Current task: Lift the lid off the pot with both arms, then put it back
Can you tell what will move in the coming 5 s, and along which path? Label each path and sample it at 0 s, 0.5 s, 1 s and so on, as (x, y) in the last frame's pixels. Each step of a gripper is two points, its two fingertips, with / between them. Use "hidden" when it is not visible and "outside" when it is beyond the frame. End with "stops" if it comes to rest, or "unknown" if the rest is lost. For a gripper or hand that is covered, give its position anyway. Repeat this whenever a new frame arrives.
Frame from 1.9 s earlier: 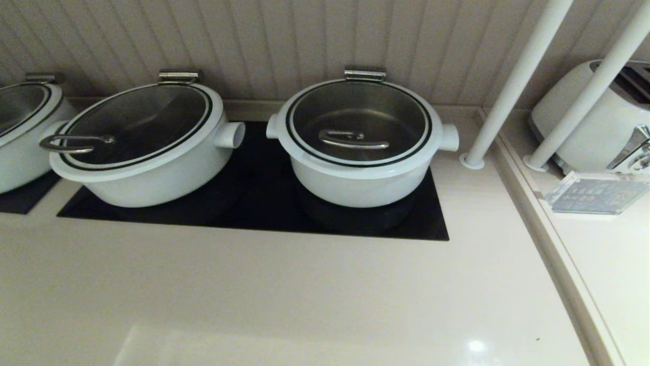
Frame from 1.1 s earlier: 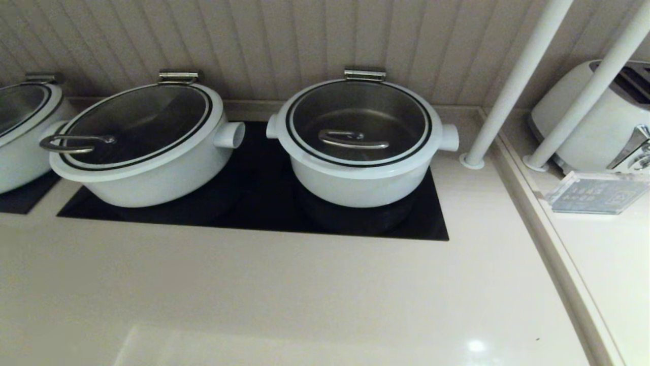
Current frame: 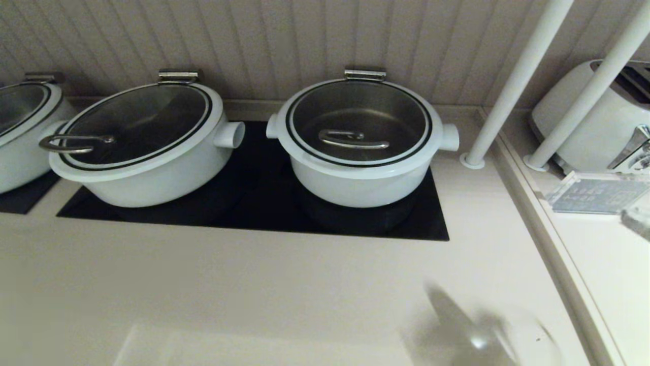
robot's right gripper: (613, 220)/(614, 218) (501, 213)/(502, 211) (420, 194)/(421, 192) (393, 180)/(394, 179) (374, 172)/(375, 170) (365, 170)/(366, 169) (358, 155)/(359, 154) (356, 152)/(358, 151) (357, 142)/(359, 141) (358, 139)/(360, 138) (359, 133)/(360, 132)

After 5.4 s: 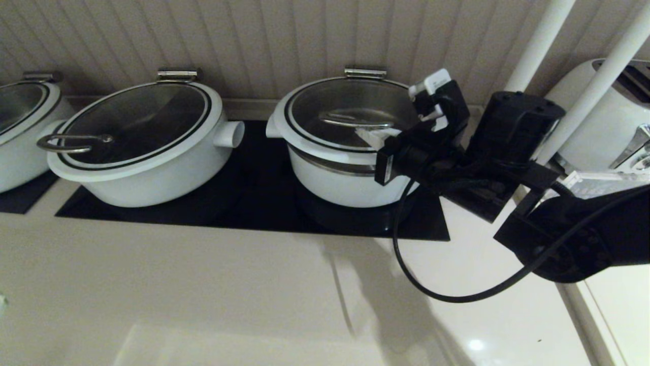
robot's left gripper: outside (59, 203)/(61, 205) (145, 182)/(146, 184) (226, 164)/(228, 165) (296, 201)/(297, 203) (305, 219)/(306, 221) (311, 206)/(313, 208) (322, 159)/(324, 160) (330, 153)/(332, 154) (336, 140)/(337, 141) (336, 142)/(337, 143)
robot's right gripper: (359, 131)/(360, 130) (357, 120)/(359, 119) (356, 112)/(358, 111) (357, 110)/(358, 109) (357, 111)/(359, 110) (360, 107)/(361, 106) (361, 99)/(363, 98) (363, 95)/(365, 94) (365, 91)/(367, 90) (368, 105)/(370, 104) (381, 120)/(382, 119)

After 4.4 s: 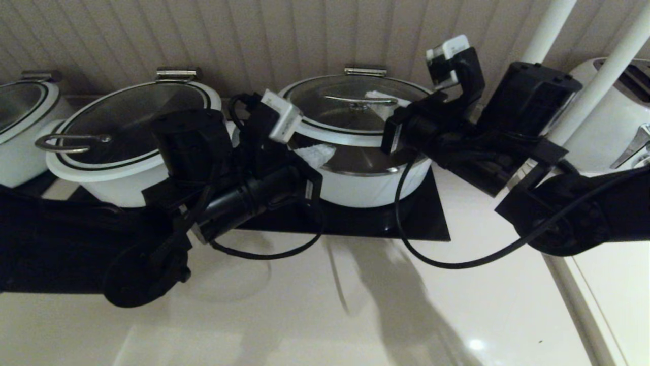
robot's left gripper: (335, 141)/(336, 142) (336, 142)/(338, 143) (335, 142)/(337, 143) (335, 141)/(336, 141) (332, 137)/(334, 137) (330, 129)/(332, 130) (329, 129)/(331, 130) (326, 124)/(328, 125) (327, 126)/(328, 126) (326, 129)/(327, 130) (315, 158)/(316, 159)
robot's right gripper: (367, 101)/(369, 101) (377, 117)/(379, 116) (399, 131)/(401, 130) (418, 157)/(420, 156) (419, 170)/(420, 168) (408, 180)/(409, 178) (401, 172)/(402, 171) (401, 162)/(402, 161) (398, 156)/(399, 155) (399, 140)/(400, 139) (397, 138)/(399, 137)

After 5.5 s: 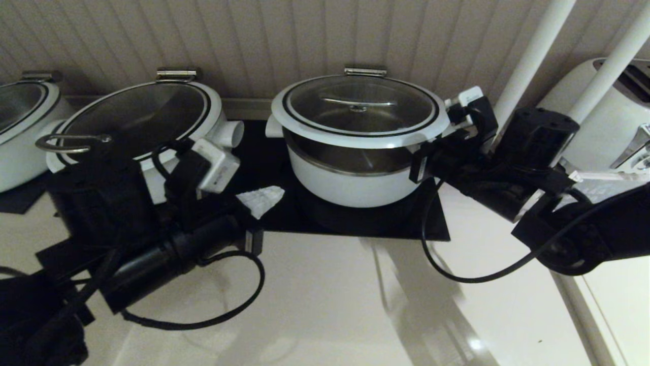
robot's left gripper: (282, 184)/(283, 185) (213, 242)/(214, 243) (140, 320)/(141, 321) outside outside outside outside outside outside outside outside
robot's right gripper: (398, 137)/(399, 137) (398, 135)/(399, 135) (397, 135)/(399, 134) (397, 135)/(399, 134) (397, 135)/(399, 134) (396, 136)/(398, 135) (396, 134)/(398, 133) (397, 132)/(399, 131) (399, 129)/(401, 128) (400, 128)/(402, 127) (403, 122)/(404, 121)

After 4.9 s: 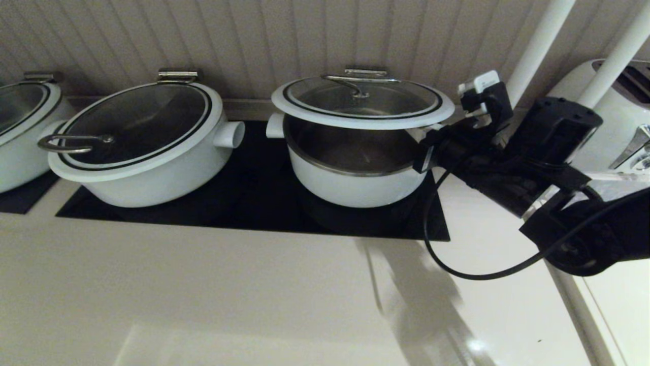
glass pot lid with white rim: (363, 101) (364, 95) (365, 85) (366, 74) (367, 64) (369, 49) (370, 40) (371, 31) (371, 28) (371, 29) (370, 35)
robot's right gripper: (402, 122)/(404, 121) (406, 114)/(408, 114) (413, 104)/(414, 103) (417, 95)/(419, 94) (422, 75)/(424, 75) (427, 53)/(429, 52) (430, 43)/(431, 42) (436, 28)/(438, 28) (442, 19)/(444, 19) (441, 24)/(443, 24) (437, 49)/(439, 48)

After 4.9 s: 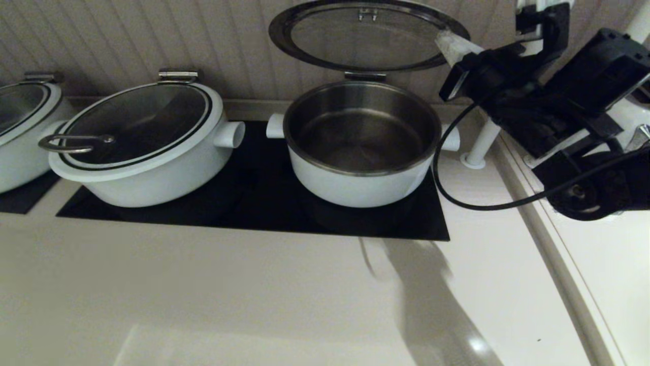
glass pot lid with white rim: (370, 35) (370, 35) (370, 35) (370, 34) (370, 34) (370, 34) (370, 34) (370, 34) (369, 37) (368, 43) (367, 50)
robot's right gripper: (438, 42)/(440, 42) (439, 66)/(441, 65) (446, 74)/(448, 73) (464, 51)/(467, 51) (480, 28)/(482, 28) outside outside (474, 18)/(476, 17) (467, 31)/(469, 30) (462, 48)/(464, 47) (462, 65)/(464, 64)

